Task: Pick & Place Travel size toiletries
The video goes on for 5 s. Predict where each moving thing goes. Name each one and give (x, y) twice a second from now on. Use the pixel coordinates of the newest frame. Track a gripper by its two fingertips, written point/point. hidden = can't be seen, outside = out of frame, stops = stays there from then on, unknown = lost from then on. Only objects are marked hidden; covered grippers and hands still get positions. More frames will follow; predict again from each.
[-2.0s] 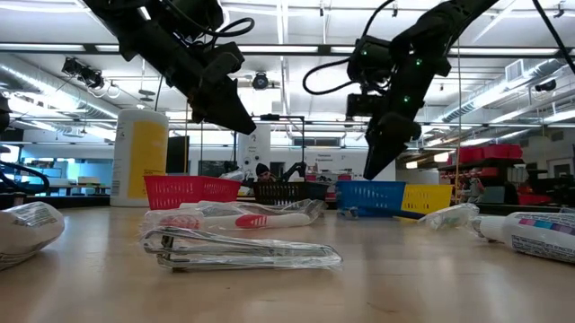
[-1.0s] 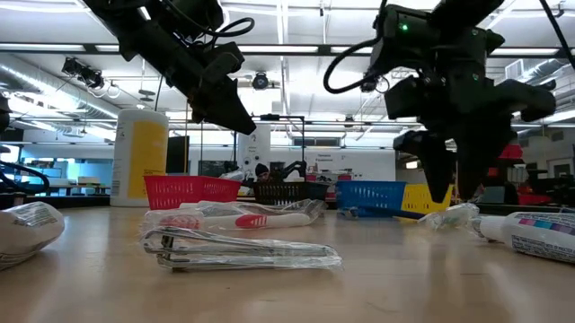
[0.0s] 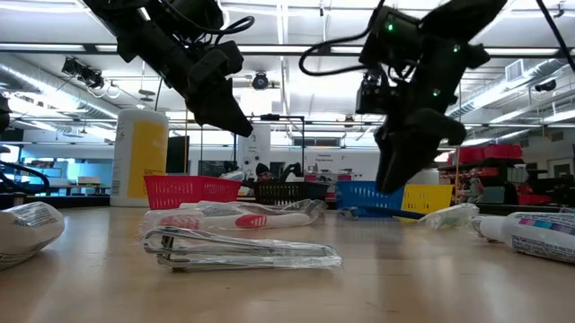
dark razor in clear wrapper: (383, 214) (382, 208) (380, 198) (383, 134) (405, 157) (417, 179) (422, 195) hidden hidden hidden hidden
robot's left gripper: (250, 134)/(251, 131) (250, 134)/(251, 131) (250, 134)/(252, 131) (251, 133)/(252, 130) (251, 132)/(253, 130) (251, 133)/(253, 130) (251, 133)/(253, 130) (251, 133)/(253, 130) (251, 131)/(252, 127) (255, 116)/(256, 108) (265, 141)/(266, 132)
robot's right gripper: (388, 192)/(380, 190) (398, 218)/(392, 215) (386, 210)/(385, 210) (378, 121)/(379, 120) (412, 169)/(414, 168) (417, 180)/(421, 180) (413, 177)/(422, 176) (368, 128)/(367, 136) (370, 122)/(366, 131) (371, 120)/(366, 130) (372, 117)/(367, 127)

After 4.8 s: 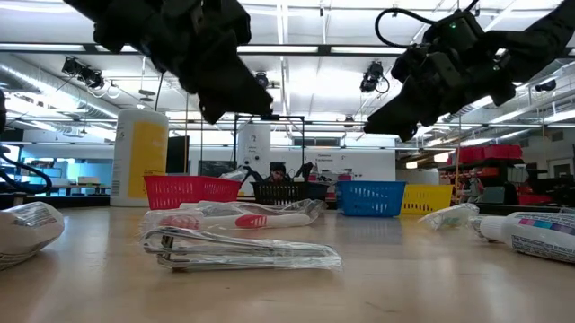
wrapped red and white toothbrush: (234, 219) (234, 219) (242, 220) (237, 149) (219, 139) (199, 175) (201, 182) stops
robot's left gripper: (271, 111)/(271, 102) (243, 187)/(245, 181) (222, 244)/(223, 243) (248, 171)/(248, 171) (210, 124)/(210, 124) (192, 182)/(193, 183) (195, 179)/(200, 183) (228, 139)/(233, 141) (261, 109)/(263, 106) (255, 145)/(261, 142) (227, 197)/(238, 195)
robot's right gripper: (370, 121)/(365, 130) (381, 109)/(373, 122) (391, 109)/(380, 120) (390, 109)/(380, 120) (388, 106)/(378, 117) (386, 107)/(376, 117) (381, 107)/(372, 116) (386, 104)/(372, 118) (385, 118)/(374, 129) (383, 115)/(372, 125) (382, 113)/(371, 124)

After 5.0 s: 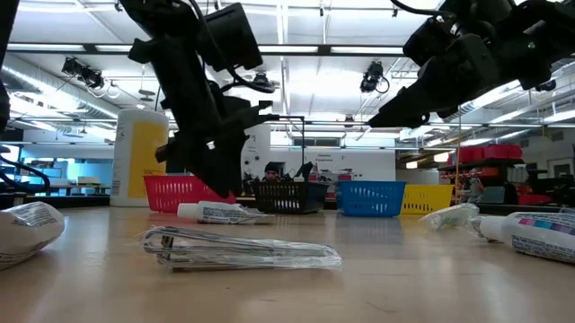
small plastic-wrapped toiletry: (241, 212) (241, 212) (241, 212) (261, 196) (281, 179) hidden hidden hidden hidden hidden hidden
robot's left gripper: (227, 197)/(238, 195) (222, 216)/(234, 214) (232, 212)/(237, 211) (295, 139)/(299, 139) (291, 177)/(294, 178) (282, 192)/(289, 193) (282, 158)/(287, 158) (257, 172)/(254, 172) (214, 187)/(210, 188) (205, 215)/(199, 216) (205, 223)/(201, 224)

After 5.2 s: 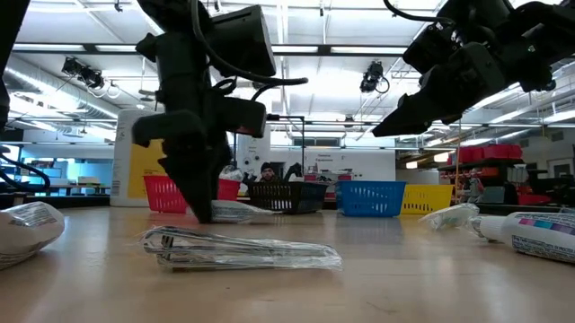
white toothpaste tube: (228, 211) (311, 154) (324, 127) (324, 125) (324, 126) (330, 134) (340, 150) (351, 159) (367, 168) (375, 170) (379, 173)
robot's left gripper: (211, 220)/(208, 221) (306, 157)/(307, 159) (304, 137)/(306, 142) (304, 137)/(307, 141) (304, 136)/(306, 141) (306, 133)/(308, 138) (304, 135)/(307, 143) (302, 140)/(309, 148) stops
robot's right gripper: (387, 123)/(375, 133) (373, 132)/(365, 140) (350, 122)/(353, 137) (343, 109)/(347, 124) (345, 116)/(346, 118) (346, 119)/(346, 119) (353, 135)/(353, 135) (372, 145)/(372, 145) (385, 157)/(385, 157) (387, 156)/(387, 156) (380, 161)/(382, 162)

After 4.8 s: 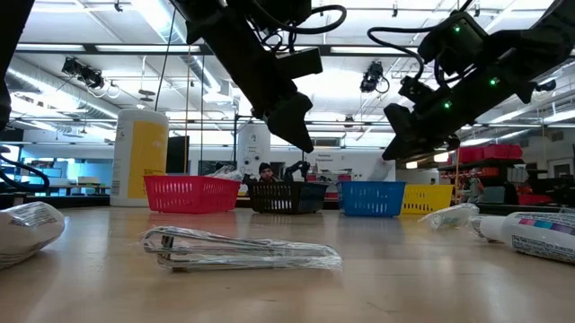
robot's left gripper: (304, 142)/(310, 150) (304, 142)/(311, 149) (305, 144)/(312, 151) (305, 144)/(312, 151) (305, 145)/(313, 150) (309, 142)/(317, 147) (319, 135)/(328, 139) (323, 130)/(333, 133) stops
robot's right gripper: (384, 157)/(385, 157) (377, 163)/(380, 164) (373, 161)/(374, 162) (381, 154)/(379, 156) (418, 157)/(412, 160) (422, 159)/(416, 162) (409, 156)/(404, 159) (408, 166)/(405, 168) (411, 166)/(407, 168) (503, 198)/(474, 204) (573, 228)/(537, 229)

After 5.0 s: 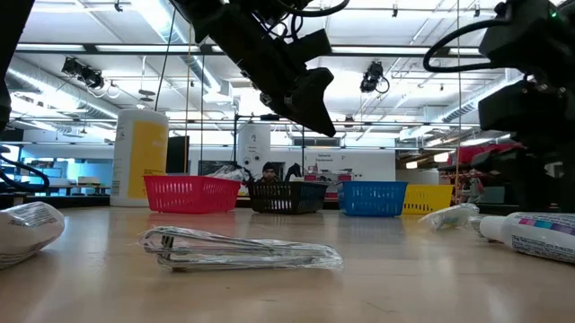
dark razor in clear wrapper: hidden hidden (516, 184) (441, 135) (413, 154) (409, 179) hidden hidden hidden hidden hidden
robot's left gripper: (323, 130)/(333, 133) (323, 130)/(333, 133) (323, 130)/(333, 133) (323, 130)/(333, 133) (326, 126)/(337, 129) (326, 126)/(336, 129) (328, 127)/(338, 129) (331, 128)/(341, 129) (330, 131)/(343, 128) (333, 132)/(345, 127) (334, 127)/(348, 122)
robot's right gripper: (573, 228)/(537, 229) (560, 239)/(545, 237) (489, 179)/(484, 180) (419, 114)/(421, 114) (407, 151)/(409, 150) (404, 179)/(407, 178) (405, 190)/(411, 189) (387, 164)/(393, 163) (364, 102)/(365, 104) (393, 126)/(389, 129) (442, 159)/(433, 163)

